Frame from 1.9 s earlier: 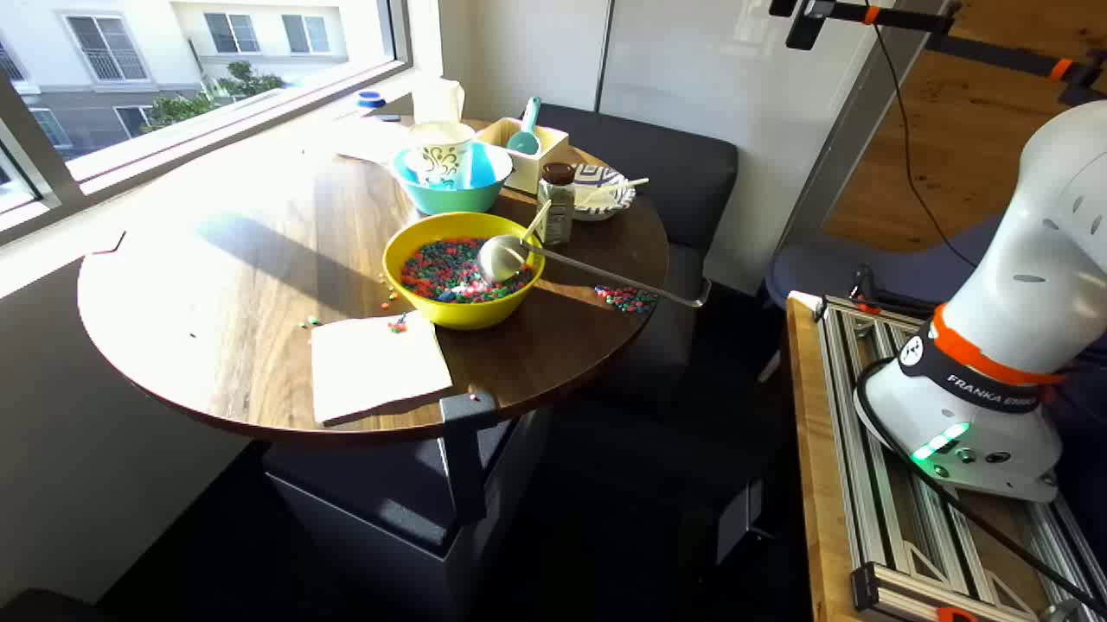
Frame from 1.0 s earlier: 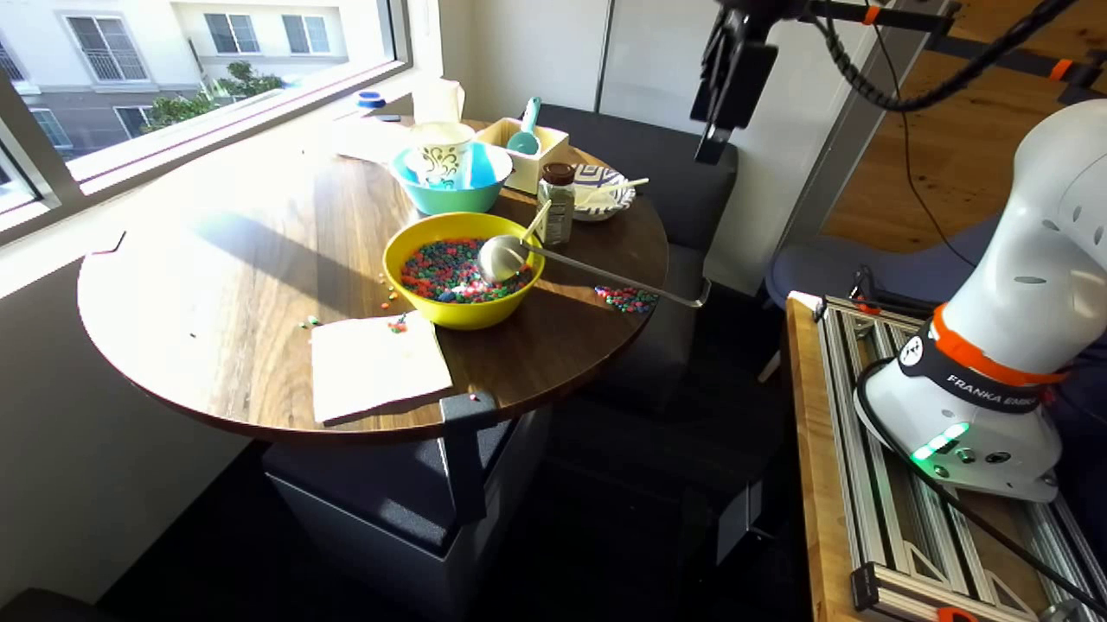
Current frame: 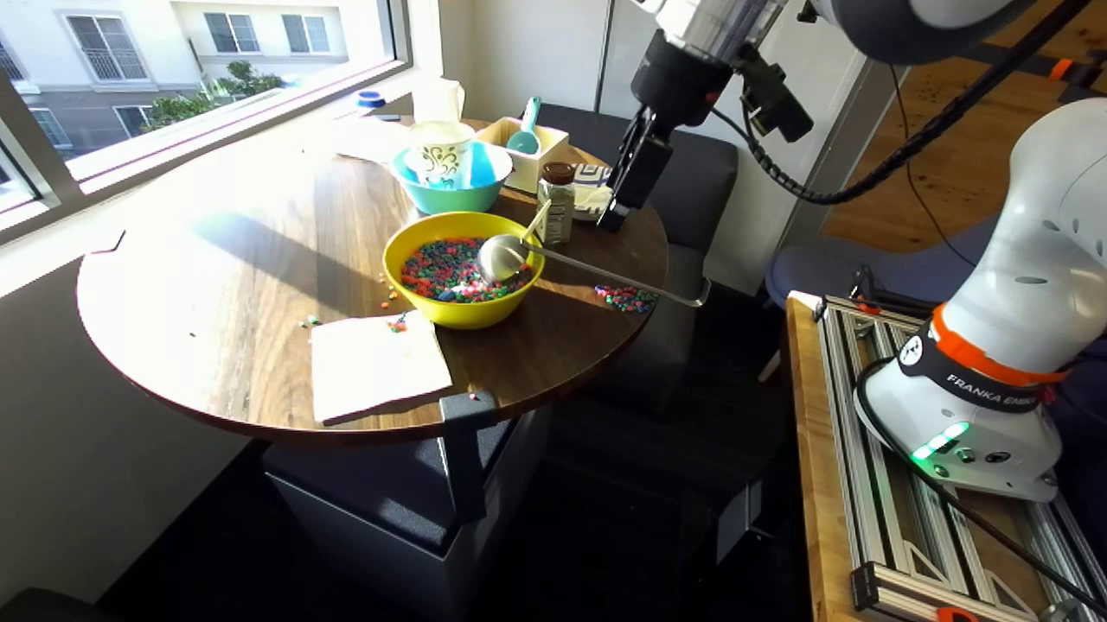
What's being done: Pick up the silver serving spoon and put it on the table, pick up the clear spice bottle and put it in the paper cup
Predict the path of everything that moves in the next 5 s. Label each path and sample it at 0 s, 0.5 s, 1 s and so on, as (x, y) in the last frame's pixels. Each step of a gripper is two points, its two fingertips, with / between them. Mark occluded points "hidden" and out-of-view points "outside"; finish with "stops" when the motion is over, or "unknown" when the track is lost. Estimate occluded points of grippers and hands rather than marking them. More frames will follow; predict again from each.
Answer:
silver serving spoon: (583, 268) (583, 268) (583, 268) (581, 266) (570, 250) (545, 209) (466, 166) (368, 135) (255, 178) (239, 188) (221, 238)
gripper: (612, 191)/(608, 230) (583, 236)/(586, 277) (577, 268)/(581, 295) (563, 271)/(564, 278) (551, 263)/(552, 270) (533, 204)/(535, 213) (514, 177)/(516, 186) (359, 140)/(363, 153) (237, 191)/(242, 205) (227, 182)/(231, 195) (204, 240)/(210, 252)

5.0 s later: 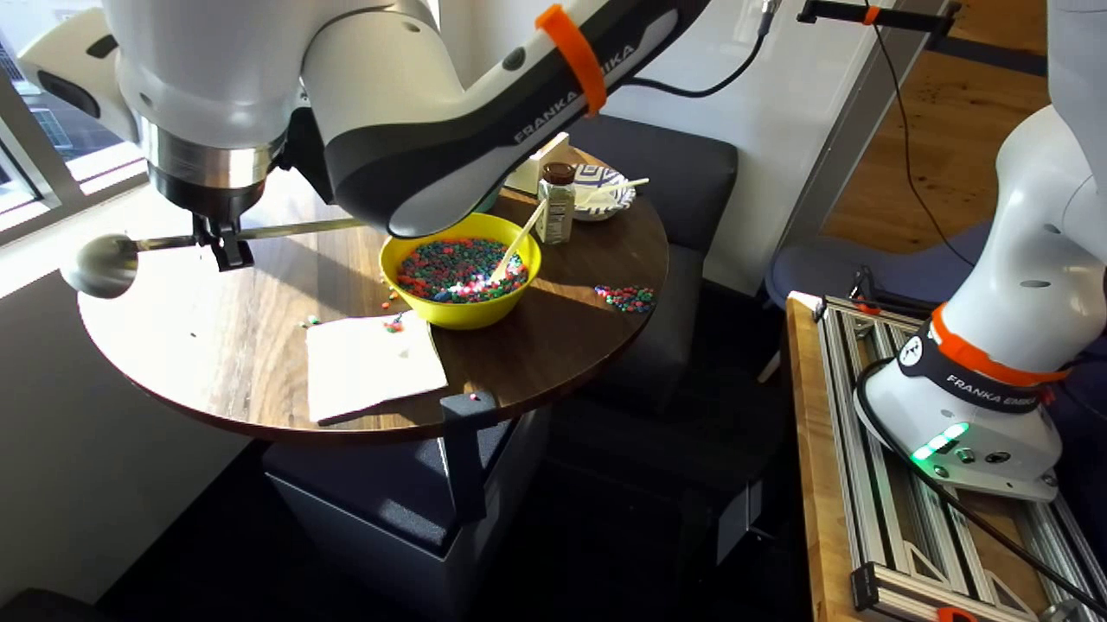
silver serving spoon: (221, 238) (253, 231) (266, 238) stops
gripper: (204, 240)/(210, 252) (242, 226)/(247, 236) (259, 246)/(265, 260) (188, 155)/(200, 212) outside/(228, 3) outside (486, 22)/(475, 73) (556, 109)/(552, 143) (536, 116)/(541, 156) (538, 147)/(552, 186) (559, 177)/(576, 207)

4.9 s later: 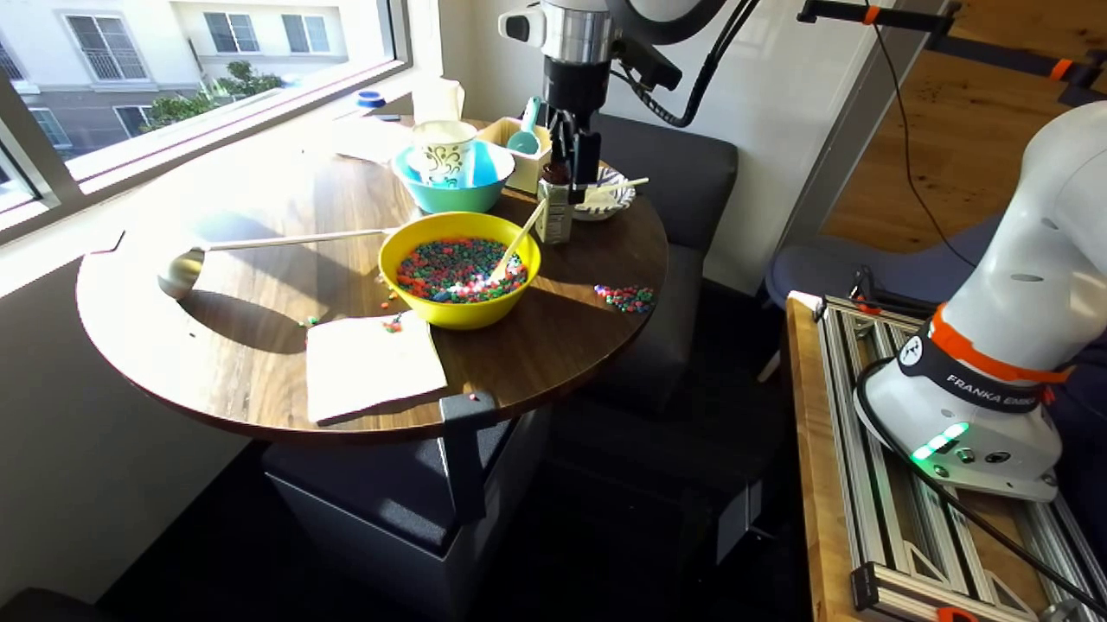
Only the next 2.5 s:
clear spice bottle with brown cap: (555, 204) (553, 204) (514, 130) (473, 106) (438, 90) (440, 115)
gripper: (557, 167)/(575, 202) (554, 194)/(566, 211) (517, 116)/(527, 135) (434, 6)/(439, 33) (438, 76)/(441, 98) (437, 101)/(437, 119)

